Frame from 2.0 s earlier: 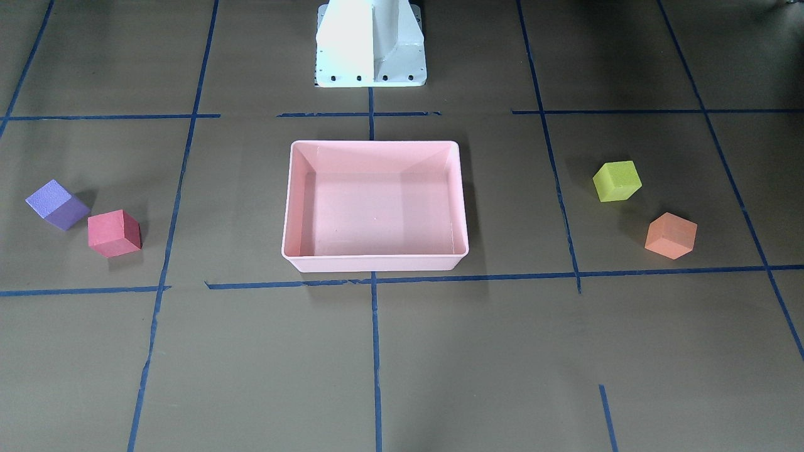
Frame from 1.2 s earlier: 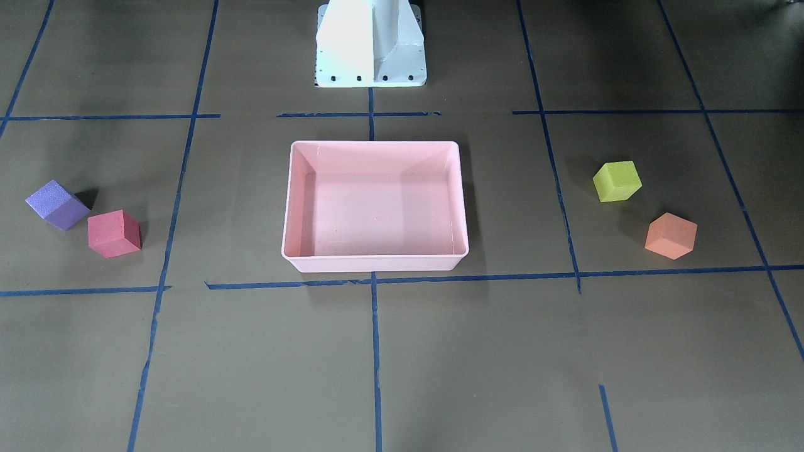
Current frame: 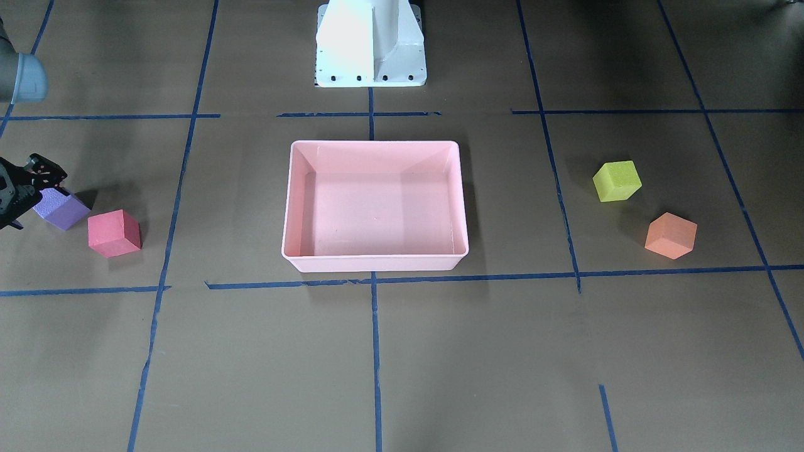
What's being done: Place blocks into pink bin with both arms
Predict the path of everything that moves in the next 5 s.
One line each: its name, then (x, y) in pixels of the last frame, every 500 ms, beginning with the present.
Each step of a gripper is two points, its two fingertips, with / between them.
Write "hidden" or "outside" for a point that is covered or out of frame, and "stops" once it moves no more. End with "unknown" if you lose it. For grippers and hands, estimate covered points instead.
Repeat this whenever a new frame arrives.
purple block: (58, 205) (58, 205) (56, 210) (54, 215) (53, 221) (157, 201) (265, 180) (321, 179) (346, 189) (370, 200) (372, 201)
robot's left gripper: outside outside outside outside outside outside outside outside outside/(766, 182) (745, 233)/(700, 213) (695, 236)/(654, 220)
robot's right gripper: (62, 194)/(20, 225) (73, 190)/(33, 220) (78, 191)/(42, 219) (75, 199)/(50, 218) (72, 212)/(40, 229) (167, 210)/(132, 221) (292, 179)/(260, 184) (361, 155)/(318, 156) (344, 166)/(294, 167) (246, 188)/(191, 201) (156, 195)/(97, 214)

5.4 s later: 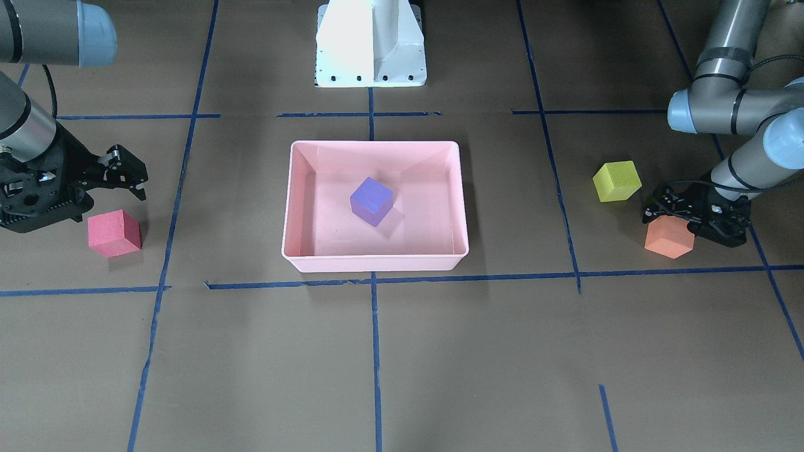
pink-red block: (114, 234) (114, 234) (114, 234) (114, 234) (114, 234) (114, 234) (114, 234) (114, 234) (117, 235) (142, 229) (180, 216)
orange block: (671, 235) (653, 241) (634, 248) (594, 241) (502, 204) (453, 189) (418, 178) stops
robot's left gripper: (682, 240)/(642, 224) (667, 244)/(639, 233) (651, 254)/(624, 244) (604, 250)/(575, 244) (489, 196)/(458, 194) (447, 176)/(400, 176) (447, 175)/(400, 175) (447, 175)/(400, 176) (446, 174)/(399, 174) (455, 174)/(408, 173) (523, 182)/(475, 173)
robot's right gripper: (141, 195)/(83, 216) (136, 195)/(78, 215) (87, 190)/(29, 216) (46, 178)/outside (43, 178)/outside (82, 187)/(29, 209) (123, 199)/(70, 217) (127, 220)/(78, 237) (137, 221)/(92, 238) (138, 221)/(106, 234) (175, 214)/(141, 225)

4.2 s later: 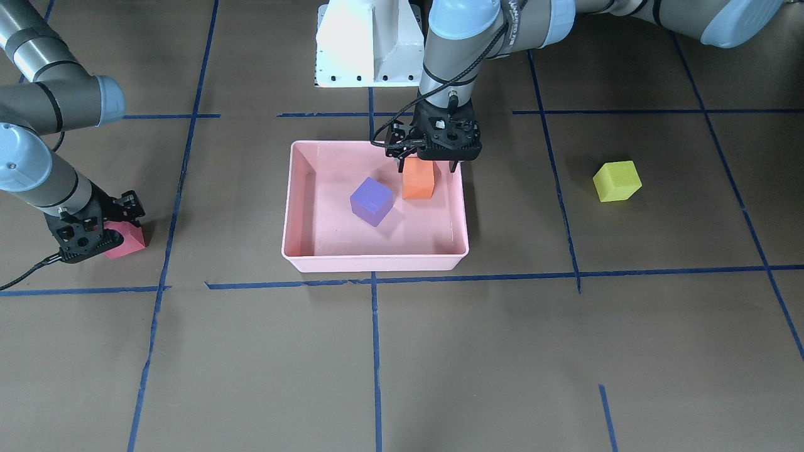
pink-red block: (119, 236) (158, 224) (196, 211) (296, 177) (314, 187) (328, 199) (334, 203) stops
yellow-green block: (617, 181) (617, 181) (617, 181) (617, 181) (617, 181) (617, 181) (617, 181) (618, 181) (613, 179) (601, 168) (526, 155)
robot's left gripper: (446, 174)/(399, 173) (477, 174)/(429, 171) (561, 188)/(512, 175) (623, 194)/(576, 174) (644, 185)/(597, 169) (659, 177)/(614, 174) (644, 186)/(604, 187) (631, 184)/(592, 185) (620, 185)/(596, 185) (598, 164)/(574, 163) (532, 152)/(505, 153)
robot's right gripper: (136, 223)/(102, 236) (146, 219)/(113, 232) (207, 203)/(172, 213) (315, 168)/(281, 173) (342, 159)/(292, 161) (312, 170)/(260, 175) (297, 175)/(244, 182) (291, 177)/(239, 183) (287, 178)/(234, 186) (254, 189)/(198, 202) (160, 203)/(101, 225)

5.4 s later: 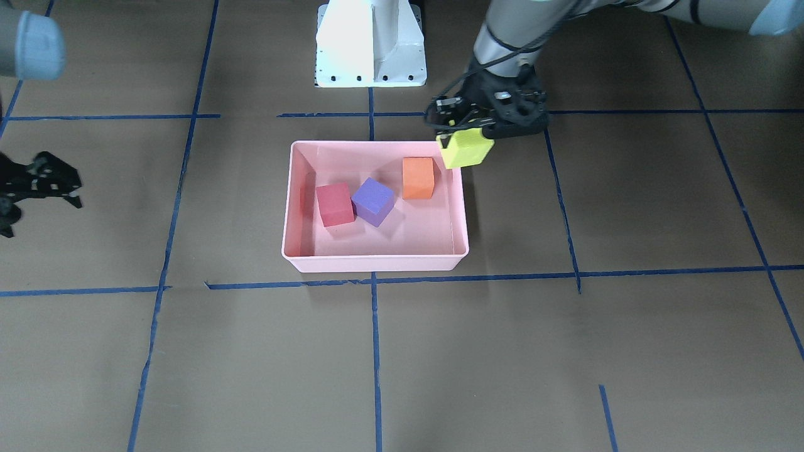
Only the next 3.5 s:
yellow-green block: (465, 146) (441, 212) (433, 232) (433, 228) stops
robot's left gripper: (472, 146)/(440, 149) (488, 148)/(438, 152) (604, 167)/(550, 159) (753, 183)/(695, 170) outside/(801, 151) outside outside outside
robot's right gripper: (75, 203)/(12, 230) (19, 192)/outside outside outside outside stops

